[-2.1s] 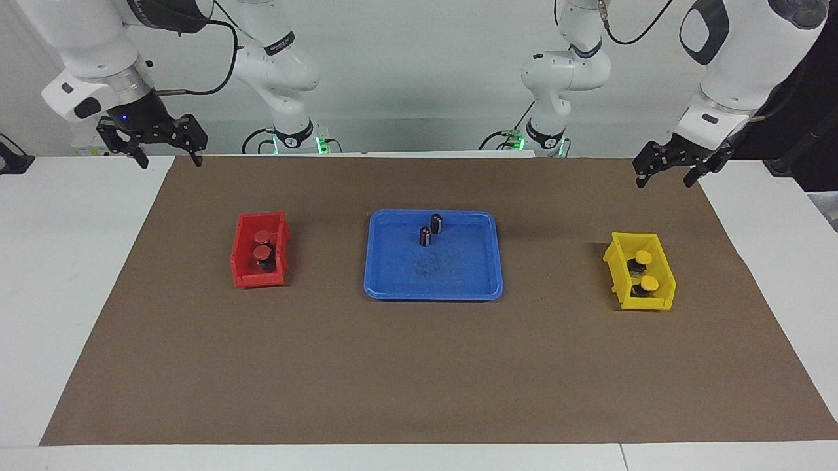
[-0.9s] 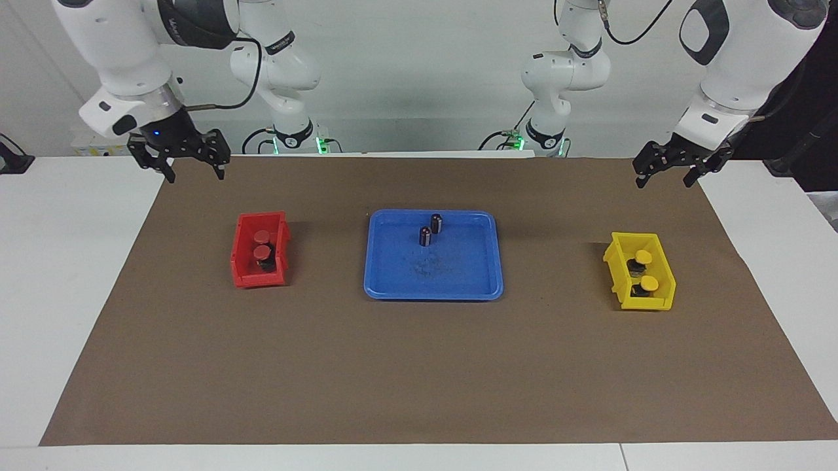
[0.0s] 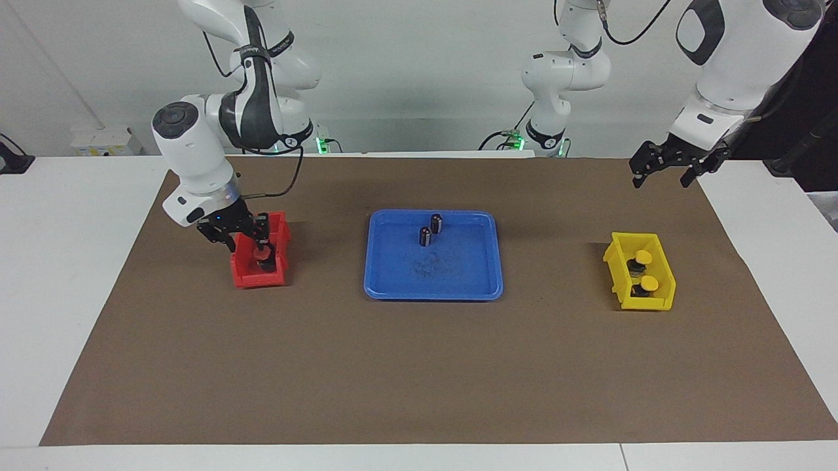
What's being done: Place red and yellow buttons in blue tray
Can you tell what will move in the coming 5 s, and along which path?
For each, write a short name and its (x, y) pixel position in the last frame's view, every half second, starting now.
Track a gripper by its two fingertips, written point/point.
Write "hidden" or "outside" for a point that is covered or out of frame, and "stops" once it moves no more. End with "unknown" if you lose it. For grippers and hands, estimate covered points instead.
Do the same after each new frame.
red push button: (263, 258) (263, 258) (263, 258) (263, 258) (258, 250) (296, 240) (390, 236) (414, 249) (420, 258) stops
robot's left gripper: (639, 184)/(684, 183) (646, 185)/(690, 183) (645, 190)/(688, 189) (647, 190)/(689, 189) (659, 190)/(700, 187) (654, 194)/(695, 191) (646, 232)/(684, 229) (641, 277)/(663, 274) (644, 286)/(666, 283) (642, 291)/(663, 288) (639, 291)/(660, 289)
robot's right gripper: (235, 250)/(261, 249) (243, 254)/(267, 253) (246, 255)/(270, 254) (249, 256)/(270, 255) (249, 252)/(265, 251) (252, 228)/(271, 227) (393, 230)/(410, 231) (402, 249)/(419, 249) (411, 256)/(427, 257) (374, 245)/(407, 247) (244, 212)/(278, 208)

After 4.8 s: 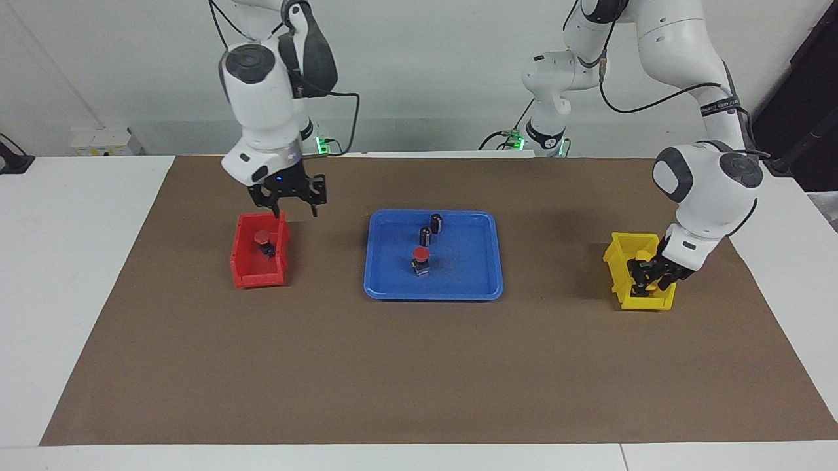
red push button: (264, 243) (264, 243) (264, 243) (264, 243) (264, 243) (258, 240) (252, 218) (331, 238) (389, 256) stops
yellow push button: (646, 288) (646, 287) (622, 276) (530, 262) (458, 259) (449, 261) stops
robot's left gripper: (640, 291)/(662, 289) (639, 291)/(656, 289) (661, 274)/(677, 272) (501, 261)/(518, 259) (449, 262)/(465, 261) (440, 266)/(455, 265) (457, 245)/(494, 243) (596, 232)/(637, 234) (641, 257)/(670, 256) (639, 265)/(663, 264) (634, 266)/(658, 265)
robot's right gripper: (280, 216)/(315, 215) (234, 224)/(264, 222) (240, 240)/(266, 237) (245, 241)/(269, 239) (249, 244)/(271, 242) (248, 241)/(264, 239) (238, 217)/(257, 215) (366, 236)/(383, 236) (380, 259)/(396, 259) (372, 260)/(394, 262) (291, 212)/(333, 222)

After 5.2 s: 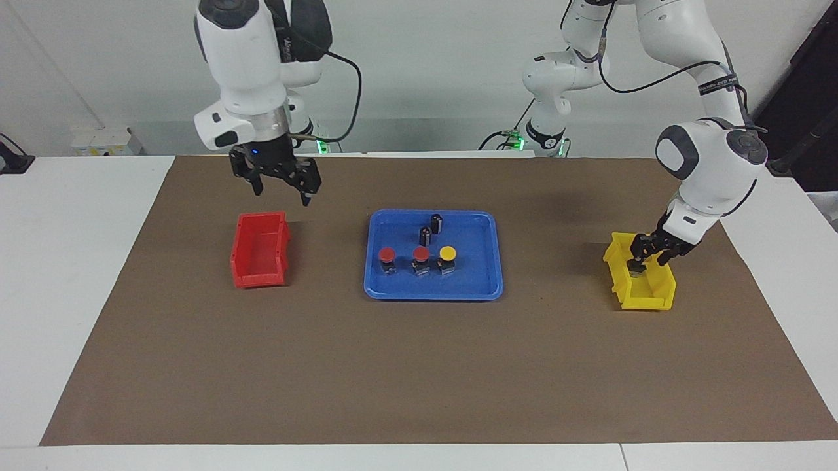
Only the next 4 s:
yellow push button: (639, 263) (639, 263) (639, 263) (654, 254) (535, 260) (483, 257) stops
robot's left gripper: (638, 266)/(661, 264) (634, 266)/(657, 264) (636, 266)/(651, 265) (654, 255)/(670, 254) (518, 263)/(534, 262) (473, 259)/(488, 258) (467, 263)/(490, 261) (490, 235)/(528, 232) (597, 204)/(638, 204)
robot's right gripper: (254, 190)/(298, 200) (154, 168)/(203, 173) (139, 176)/(187, 182) stops

